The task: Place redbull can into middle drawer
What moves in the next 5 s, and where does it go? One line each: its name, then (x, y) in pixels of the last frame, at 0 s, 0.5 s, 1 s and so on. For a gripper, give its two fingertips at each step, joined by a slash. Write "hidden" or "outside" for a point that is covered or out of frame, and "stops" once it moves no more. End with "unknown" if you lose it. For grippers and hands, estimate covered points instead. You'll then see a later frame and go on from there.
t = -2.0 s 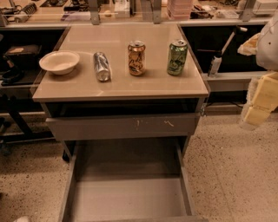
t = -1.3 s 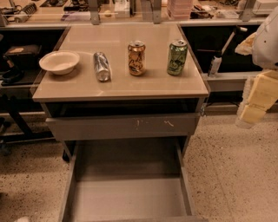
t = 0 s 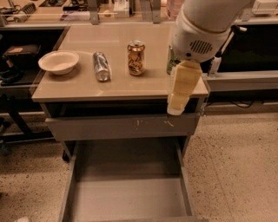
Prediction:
robot gripper with yellow fingers: (174, 113)/(172, 101) (144, 111)/(142, 100) (125, 104)/(125, 94) (112, 94)/(115, 86) (96, 83)/(104, 77) (91, 77)/(100, 71) (85, 68)/(96, 62) (81, 61)/(93, 56) (79, 62)/(92, 57) (77, 69)/(93, 62) (78, 72)/(96, 65)

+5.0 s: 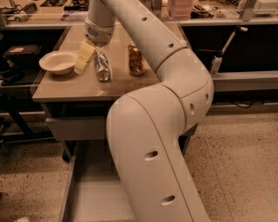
silver Red Bull can: (102, 66) (102, 66) (103, 67) (101, 67) (99, 68) (97, 69) (96, 69) (94, 65) (94, 66) (95, 67) (95, 69)
robot gripper with yellow fingers: (78, 72)/(96, 65) (81, 73)/(101, 66) (83, 77)/(105, 68) (81, 80)/(103, 70) (84, 78)/(99, 69) (87, 76)/(96, 68) (86, 76)/(94, 67) (84, 71)/(92, 63) (84, 72)/(92, 64) (85, 73)/(92, 65) (83, 76)/(91, 67)

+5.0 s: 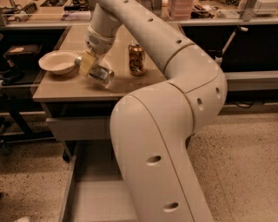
silver Red Bull can: (95, 69) (93, 71) (91, 80) (92, 85) (94, 98) (98, 117) (99, 123) (106, 143) (110, 156) (113, 165) (116, 174)
robot gripper with yellow fingers: (83, 76)/(91, 67) (81, 78)/(89, 69) (78, 86)/(86, 77) (78, 91)/(86, 81) (80, 104)/(88, 94) (83, 121)/(92, 112) (85, 127)/(94, 119) (92, 144)/(102, 138) (96, 156)/(107, 151) (100, 164)/(110, 161) (105, 171)/(113, 170)

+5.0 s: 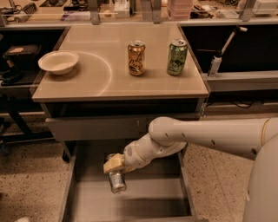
silver Red Bull can: (116, 174) (118, 181) (118, 181) (121, 183) (122, 184) (122, 186) (121, 189) (120, 190) stops
robot gripper with yellow fingers: (105, 171)/(113, 170) (107, 177)/(115, 177) (108, 177)/(116, 178) (112, 178)/(119, 180) (113, 179)/(120, 181) (114, 181)/(120, 183) (114, 183)/(119, 186) (112, 184)/(118, 187) stops

